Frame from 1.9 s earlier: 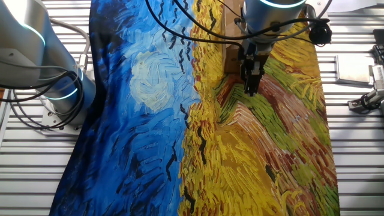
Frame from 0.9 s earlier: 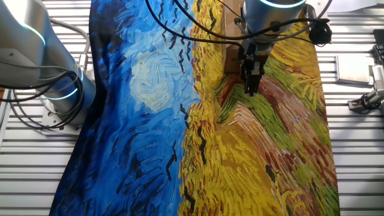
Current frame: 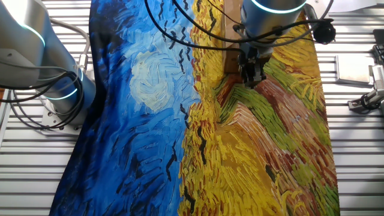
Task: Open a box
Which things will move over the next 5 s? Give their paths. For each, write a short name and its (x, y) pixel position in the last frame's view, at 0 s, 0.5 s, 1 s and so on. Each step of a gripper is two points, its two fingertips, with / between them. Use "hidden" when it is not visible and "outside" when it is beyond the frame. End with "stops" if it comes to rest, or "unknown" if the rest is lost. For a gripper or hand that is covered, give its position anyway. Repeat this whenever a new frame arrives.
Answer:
gripper: (242, 69)/(247, 87) (244, 78)/(244, 79) (244, 79)/(244, 79) (248, 67)/(248, 67) (252, 43)/(252, 43) (252, 41)/(252, 41) (252, 39)/(252, 39) (246, 35)/(246, 35) (243, 32)/(243, 32) (231, 27)/(231, 27) (220, 29)/(220, 29)

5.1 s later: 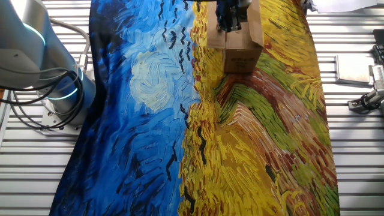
gripper: (219, 29)/(219, 29) (220, 32)/(220, 32) (220, 24)/(220, 24) (220, 23)/(220, 23) (220, 22)/(220, 22) (220, 23)/(220, 23) (220, 22)/(220, 22) (220, 22)/(220, 22) (233, 24)/(233, 24) (247, 29)/(247, 29) (267, 26)/(267, 26)

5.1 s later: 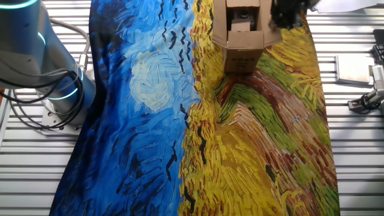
gripper: (269, 27)/(269, 27) (272, 35)/(272, 35) (270, 31)/(270, 31) (258, 21)/(258, 21) (241, 27)/(241, 27) (240, 27)/(240, 27) (240, 27)/(240, 27) (238, 30)/(238, 30) (240, 36)/(240, 36) (246, 41)/(246, 41) (250, 57)/(250, 57)

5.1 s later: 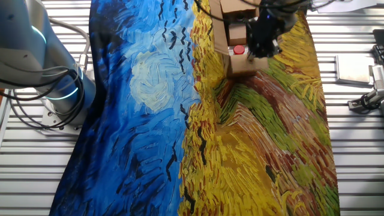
gripper: (250, 59)/(250, 59) (251, 57)/(251, 57) (251, 35)/(251, 35) (249, 26)/(249, 26) (249, 25)/(249, 25) (241, 22)/(241, 22) (239, 18)/(239, 18) (239, 4)/(239, 4) outside stops

